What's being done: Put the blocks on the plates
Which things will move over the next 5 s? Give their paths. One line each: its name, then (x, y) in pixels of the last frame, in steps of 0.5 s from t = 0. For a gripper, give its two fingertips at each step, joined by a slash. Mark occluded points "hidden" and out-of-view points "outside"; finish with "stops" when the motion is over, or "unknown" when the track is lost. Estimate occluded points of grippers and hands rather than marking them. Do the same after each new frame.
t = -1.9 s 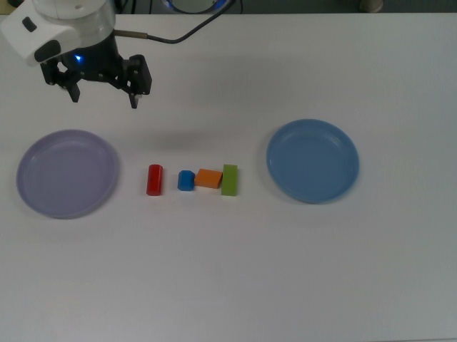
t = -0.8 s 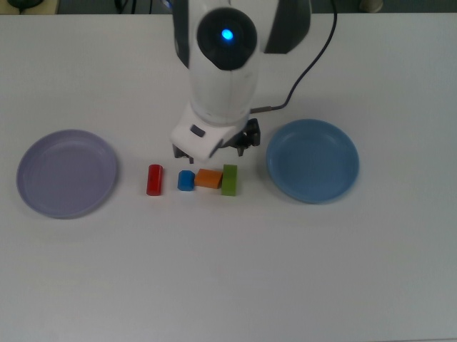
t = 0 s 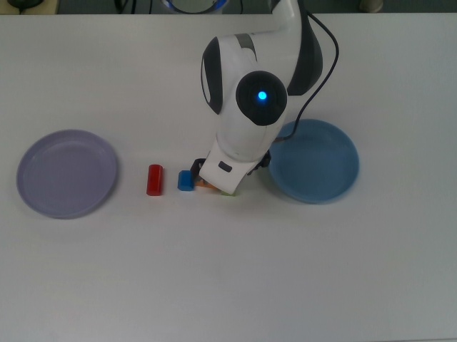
green block: (229, 180) (229, 180) (229, 184) (254, 179) (292, 173) (314, 173) stops
blue cube: (186, 180) (186, 180) (185, 181) (185, 181) (185, 181) (185, 181) (185, 181) (185, 181) (185, 181) (185, 181) (168, 173)
red cylinder block: (155, 180) (155, 180) (155, 180) (155, 180) (155, 180) (155, 180) (155, 180) (155, 180) (155, 180) (155, 180) (129, 180)
gripper: (207, 181)/(247, 172) (214, 189)/(248, 180) (221, 187)/(237, 183) (234, 185)/(249, 181) (293, 170)/(306, 164) (305, 178)/(320, 170) (278, 160)/(314, 144) (203, 160)/(244, 152) (192, 172)/(231, 165) (190, 177)/(228, 170) (198, 179)/(229, 172)

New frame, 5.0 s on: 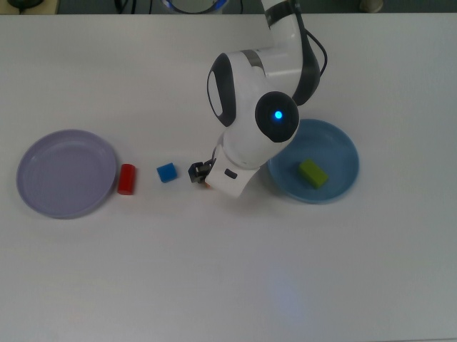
green block: (313, 174) (313, 174) (313, 174) (313, 174) (313, 174) (312, 174) (288, 186) (280, 193) (280, 193) (282, 190) (283, 189)
orange block: (214, 176) (216, 175) (240, 179) (256, 181) (259, 182) (257, 183) (249, 185) (244, 188) stops
blue plate: (313, 161) (313, 161) (313, 161) (313, 161) (313, 161) (315, 160) (309, 165) (304, 167) (302, 166) (297, 165) (296, 165)
gripper: (199, 179)/(229, 172) (205, 179)/(228, 173) (230, 177)/(252, 170) (255, 171)/(272, 165) (245, 178)/(273, 168) (235, 191)/(271, 179) (226, 193)/(262, 181) (230, 193)/(255, 185) (235, 192)/(256, 186) (239, 189)/(262, 183) (236, 188)/(258, 182)

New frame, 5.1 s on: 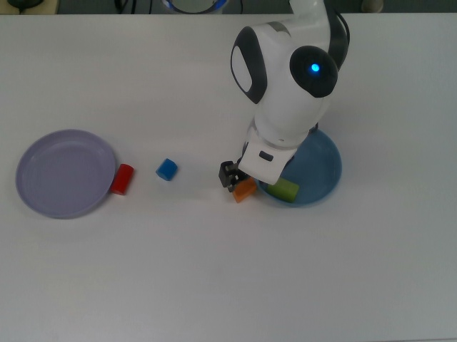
orange block: (244, 190) (244, 190) (244, 191) (243, 188) (236, 168) (236, 167) (236, 167) (236, 167) (236, 167) (241, 167) (266, 164)
gripper: (232, 188)/(259, 181) (215, 190)/(254, 180) (215, 210)/(254, 200) (210, 210)/(249, 201) (177, 183)/(214, 174) (163, 174)/(200, 160) (199, 174)/(225, 146) (216, 173)/(235, 146) (219, 169)/(227, 157) (219, 170)/(227, 160) (249, 163)/(257, 152)

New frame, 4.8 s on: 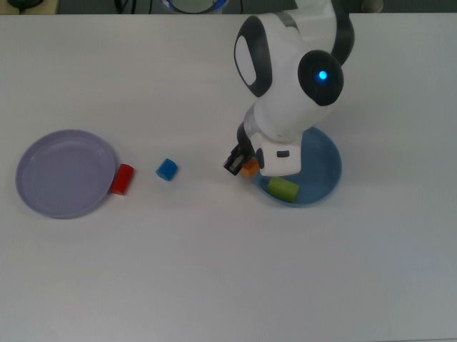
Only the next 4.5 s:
orange block: (247, 166) (301, 160) (289, 166) stops
gripper: (229, 166)/(238, 156) (282, 161)/(289, 151) (275, 167)/(290, 147) (224, 161)/(254, 136) (168, 166)/(202, 146) (146, 184)/(180, 165) (154, 180)/(170, 171) (144, 178)/(159, 171) (69, 164)/(88, 160) (56, 172)/(87, 166)

